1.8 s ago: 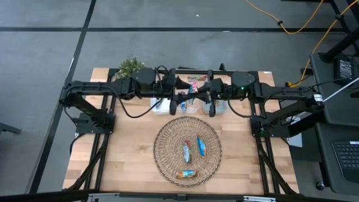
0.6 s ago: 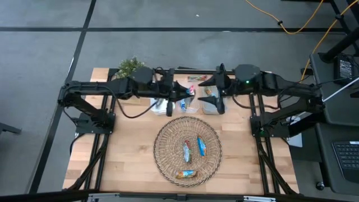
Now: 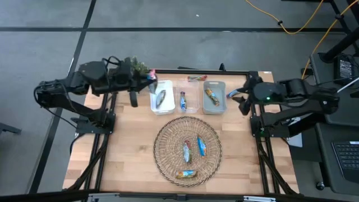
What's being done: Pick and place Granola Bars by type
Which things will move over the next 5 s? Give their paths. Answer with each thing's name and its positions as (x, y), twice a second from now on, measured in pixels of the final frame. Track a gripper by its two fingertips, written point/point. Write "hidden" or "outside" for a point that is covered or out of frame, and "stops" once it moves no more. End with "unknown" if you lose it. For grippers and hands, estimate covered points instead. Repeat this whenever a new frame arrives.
pink and blue granola bar: (152, 81) (156, 87) (160, 94) (163, 96) stops
blue granola bar: (235, 93) (235, 93) (235, 93) (235, 93) (235, 93) (235, 93) (235, 93) (235, 93) (235, 93) (236, 90) (237, 82)
robot's left gripper: (156, 78)/(157, 79) (154, 68)/(155, 68) (167, 80)/(167, 80) (170, 91)/(171, 92) (167, 89)/(172, 92) (160, 77)/(167, 80) (155, 71)/(161, 76) (156, 71)/(161, 78) (157, 72)/(162, 80) (159, 74)/(163, 83) (159, 75)/(163, 83)
robot's right gripper: (233, 98)/(238, 91) (235, 95)/(240, 88) (232, 95)/(237, 88) (233, 96)/(237, 88) (234, 93)/(240, 87) (234, 86)/(241, 80) (232, 85)/(241, 82) (230, 84)/(239, 86) (233, 87)/(243, 90) (231, 90)/(239, 95) (235, 92)/(237, 93)

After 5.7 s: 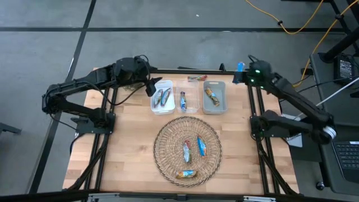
blue granola bar: (240, 72) (227, 71) (215, 70) (203, 68) (193, 67) (183, 66) (176, 66) (174, 68) (172, 69) (175, 63) (182, 52)
robot's left gripper: (158, 69)/(162, 78) (157, 65)/(162, 73) (162, 64)/(167, 72) (169, 62)/(170, 71) (173, 59)/(175, 71) (182, 56)/(184, 68) (183, 61)/(183, 62) (183, 62)/(183, 63) (176, 63)/(176, 64) (178, 59)/(179, 59) (191, 57)/(191, 58)
robot's right gripper: (236, 74)/(237, 74) (237, 78)/(237, 78) (232, 75)/(232, 73) (203, 78)/(202, 76) (189, 71)/(189, 69) (181, 71)/(181, 69) (181, 70)/(181, 68) (187, 68)/(187, 64) (218, 69)/(220, 63) (228, 89)/(232, 85) (228, 92)/(231, 89)

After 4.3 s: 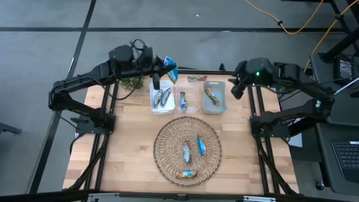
blue granola bar: (171, 70) (182, 52) hidden hidden (193, 94) stops
robot's left gripper: (176, 64)/(176, 65) (187, 48)/(187, 49) (195, 76)/(195, 76) (194, 81)/(195, 83) (191, 85)/(193, 90) (182, 107)/(180, 114) (181, 123)/(179, 131) (188, 135)/(181, 143) (195, 148)/(188, 154) (191, 153)/(184, 159) (190, 151)/(188, 153)
robot's right gripper: (229, 80)/(232, 76) (228, 93)/(231, 89) (227, 92)/(230, 88) (227, 92)/(230, 88) (227, 92)/(230, 88) (227, 93)/(229, 88) (225, 93)/(227, 88) stops

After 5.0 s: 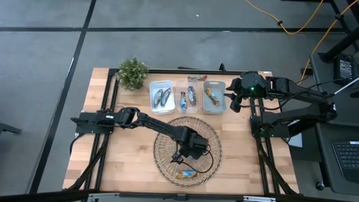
pink and blue granola bar: hidden hidden (189, 151) hidden (192, 148) (193, 147) (194, 134) (187, 113) (176, 93) (163, 42) (164, 66)
robot's left gripper: (190, 151)/(188, 153) (189, 152)/(189, 152) (190, 153)/(187, 156) (192, 146)/(187, 154) (196, 141)/(191, 149) (194, 143)/(193, 145) (189, 139)/(188, 139) (180, 107)/(180, 108) (173, 95)/(173, 95) (162, 48)/(162, 48) (161, 69)/(161, 69)

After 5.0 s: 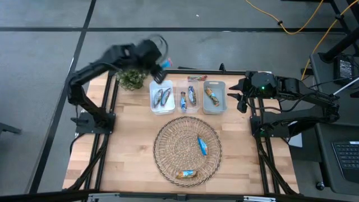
pink and blue granola bar: (164, 66) (165, 92) (165, 98) stops
robot's left gripper: (161, 69)/(161, 69) (165, 91)/(165, 92) (163, 91)/(166, 93) (178, 108)/(180, 114) (187, 152)/(187, 160) (188, 179)/(188, 186) (184, 173)/(184, 183) (185, 169)/(186, 179) (183, 168)/(184, 178) (183, 169)/(184, 175) (182, 171)/(183, 171)

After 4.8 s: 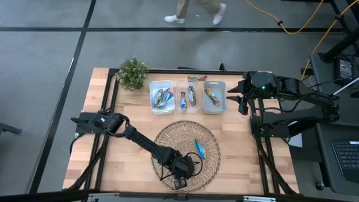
orange and blue granola bar: hidden hidden (185, 102) (194, 91) (206, 78) (211, 78) (213, 78) (220, 77) (222, 78) (216, 82) (212, 88)
robot's left gripper: (182, 173)/(182, 175) (188, 153)/(188, 154) (184, 108)/(184, 109) (195, 87)/(196, 88) (204, 79)/(204, 81) (207, 81)/(207, 82) (207, 83)/(207, 86) (188, 66)/(191, 76) (186, 76)/(189, 86) (185, 77)/(189, 88) (186, 80)/(190, 90)
robot's right gripper: (227, 98)/(228, 93) (227, 98)/(228, 92) (224, 96)/(225, 90) (211, 90)/(211, 83) (207, 85)/(208, 72) (206, 81)/(206, 76) (207, 80)/(207, 78) (215, 74)/(216, 73) (218, 77)/(219, 76) (212, 75)/(213, 75) (214, 91)/(215, 90)

